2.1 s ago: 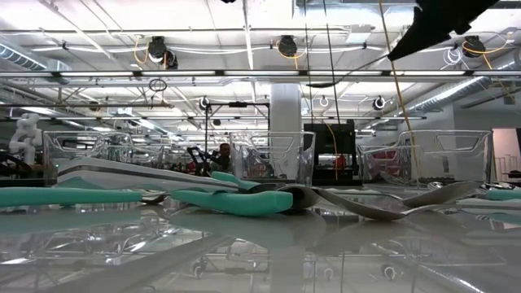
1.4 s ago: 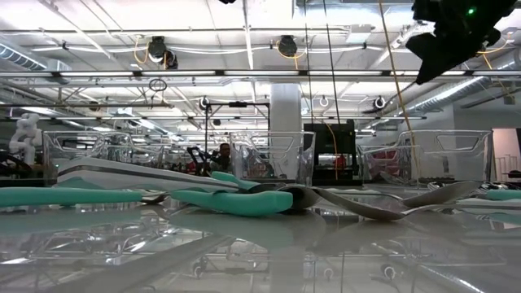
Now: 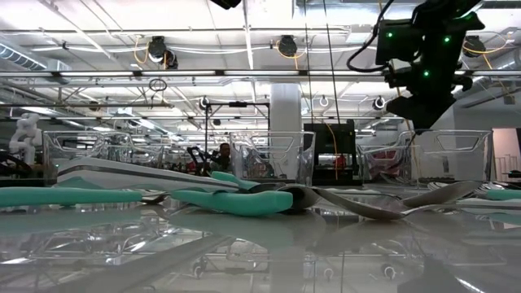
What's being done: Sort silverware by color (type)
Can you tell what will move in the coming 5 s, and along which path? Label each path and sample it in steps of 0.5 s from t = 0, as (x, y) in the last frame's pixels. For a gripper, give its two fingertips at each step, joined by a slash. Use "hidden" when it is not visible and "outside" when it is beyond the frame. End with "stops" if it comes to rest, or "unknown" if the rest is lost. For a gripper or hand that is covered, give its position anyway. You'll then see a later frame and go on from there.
metal spoon: (405, 146) (403, 160) (402, 170) (401, 176) stops
robot's left gripper: (233, 7)/(239, 5) (233, 7)/(239, 5) (233, 7)/(239, 5) (232, 9)/(237, 6) (240, 70)/(246, 75) (240, 87)/(242, 86) (224, 118)/(223, 123) (180, 139)/(182, 144) (160, 165)/(161, 169) (157, 110)/(157, 109) (170, 115)/(171, 102)
robot's right gripper: (419, 132)/(424, 129) (421, 135)/(426, 132) (420, 135)/(426, 131) (407, 118)/(412, 116) (388, 75)/(388, 79) (379, 75)/(373, 79) (389, 62)/(378, 69) (417, 55)/(402, 63) (467, 52)/(444, 63) (483, 49)/(456, 60) (473, 50)/(449, 61)

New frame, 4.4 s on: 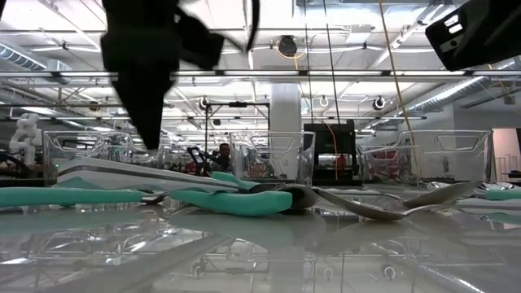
metal spoon: (217, 194) (217, 194) (217, 194) (217, 194) (217, 194) (218, 194) (219, 195) (221, 195) (236, 173) (261, 136) (282, 99)
spoon with white and teal handle: (183, 181) (183, 181) (183, 181) (183, 181) (183, 181) (184, 182) (186, 183) (187, 184) (251, 182) (355, 177) (371, 177)
teal-handled spoon: (248, 185) (248, 185) (248, 185) (248, 185) (248, 185) (251, 185) (255, 184) (259, 184) (278, 183) (306, 182) (312, 182)
teal-handled spoon: (75, 197) (75, 197) (75, 197) (75, 197) (75, 197) (78, 197) (84, 197) (89, 196) (118, 195) (164, 192) (173, 191)
robot's left gripper: (152, 145)/(153, 147) (178, 91)/(180, 77) (158, 166)/(165, 152) (161, 189)/(173, 174) (175, 184)/(187, 168) (184, 201)/(196, 186) (178, 202)/(185, 191) (182, 196)/(183, 195) (201, 180)/(201, 180) (214, 117)/(214, 117) (223, 77)/(224, 77)
robot's right gripper: (485, 50)/(458, 61) (475, 51)/(450, 61) (449, 52)/(429, 60) (426, 60)/(410, 67) (422, 63)/(407, 69) (422, 63)/(407, 69) (422, 63)/(407, 69) (422, 64)/(407, 69) (423, 64)/(407, 69) (423, 64)/(407, 69) (408, 65)/(396, 69)

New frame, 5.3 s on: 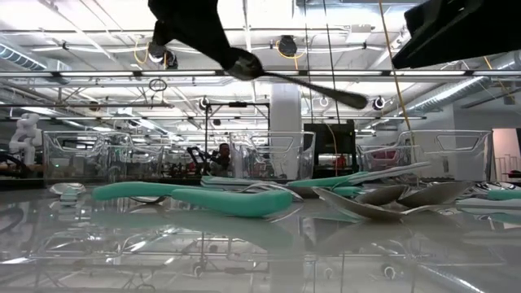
metal spoon: (293, 80) (317, 72) (364, 16) (362, 22) (361, 24) (362, 23) (362, 21) (361, 20) (358, 24) (351, 27) (341, 11)
robot's left gripper: (233, 65)/(233, 64) (244, 64)/(244, 63) (271, 34)/(271, 33) (272, 40)/(273, 39) (271, 42)/(272, 41) (271, 42)/(272, 40) (266, 41)/(267, 40) (267, 41)/(267, 40) (268, 45)/(269, 42) (262, 46)/(273, 27) outside
robot's right gripper: (408, 62)/(395, 64) (452, 23)/(421, 10) (466, 14)/outside (426, 44)/(416, 3) (418, 31)/(412, 0) (414, 19)/(412, 8) (413, 25)/(409, 1) (413, 22)/(410, 4) (409, 16)/(408, 15) (400, 19)/(400, 19) outside

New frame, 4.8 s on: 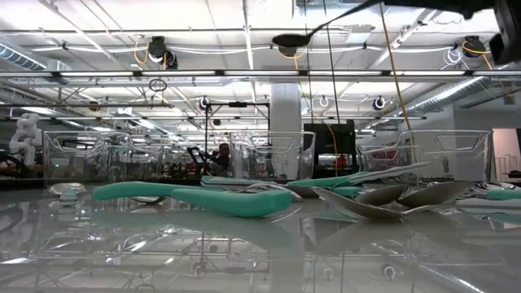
metal spoon: (346, 14) (330, 7) (350, 14) (368, 48) (382, 87) (398, 115) (405, 131) (405, 145) (407, 155) (411, 158) (414, 159)
robot's left gripper: outside (247, 1)/outside (281, 3)/outside (287, 7)/outside (284, 14)/outside (284, 16)/outside (284, 16)/outside (284, 16)/outside (284, 18)/(291, 1) (281, 23)/(288, 6) (281, 23)/(288, 6)
robot's right gripper: outside outside outside (394, 29)/(394, 29) (400, 68)/(400, 68) (415, 95)/(415, 95) (416, 110)/(416, 110) (410, 124)/(410, 124) (412, 133)/(412, 133) (414, 136)/(412, 130) (415, 130)/(412, 121)

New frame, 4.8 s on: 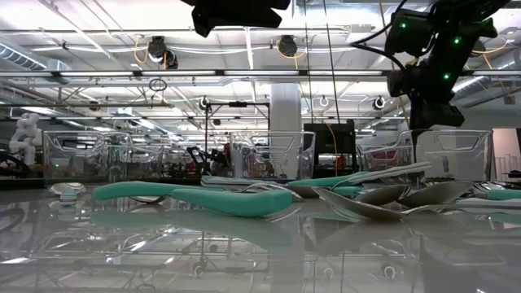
metal spoon: (414, 159) (414, 160) (415, 168) (415, 173) stops
robot's left gripper: (281, 23)/(288, 6) (281, 23)/(288, 6) (278, 35)/(286, 18) (278, 40)/(287, 23) (272, 49)/(281, 34) (272, 49)/(280, 36) (265, 78)/(276, 68) (261, 145)/(274, 143) (262, 169)/(274, 169) (276, 180)/(289, 179) (278, 180)/(291, 179)
robot's right gripper: (414, 133)/(412, 126) (415, 126)/(413, 116) (424, 132)/(421, 122) (413, 115)/(412, 109) (389, 73)/(382, 83) (386, 68)/(373, 76) (393, 110)/(373, 112) (370, 111)/(349, 110) (367, 102)/(346, 104) (383, 95)/(358, 99) (392, 108)/(364, 109)

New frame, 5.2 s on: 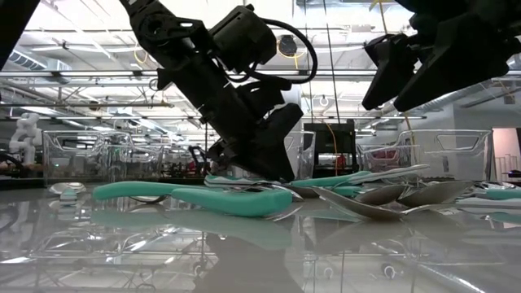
spoon with white and teal handle: (368, 179) (374, 183) stops
teal-handled spoon: (312, 182) (312, 181) (311, 182) (310, 182) (309, 182) (309, 182) (312, 166) (316, 145) (313, 122) (307, 111) (295, 103)
metal spoon: (256, 188) (256, 188) (256, 188) (256, 188) (256, 188) (256, 188) (268, 165) (282, 136) (288, 107) (289, 95) (304, 78)
robot's left gripper: (278, 180)/(291, 179) (262, 185)/(275, 186) (265, 176)/(278, 175) (271, 180)/(285, 178) (272, 186)/(286, 184) (272, 193)/(286, 193) (283, 192)/(284, 192) (307, 159)/(308, 159) (320, 95)/(321, 95) (315, 98)/(315, 98) (331, 79)/(331, 79)
robot's right gripper: (392, 108)/(364, 108) (392, 108)/(364, 108) (392, 109)/(365, 109) (390, 107)/(363, 108) (391, 108)/(364, 108) (391, 107)/(364, 108) (391, 108)/(364, 108) (390, 107)/(364, 109) (414, 128)/(387, 127) (387, 99)/(370, 101) (358, 82)/(350, 85)

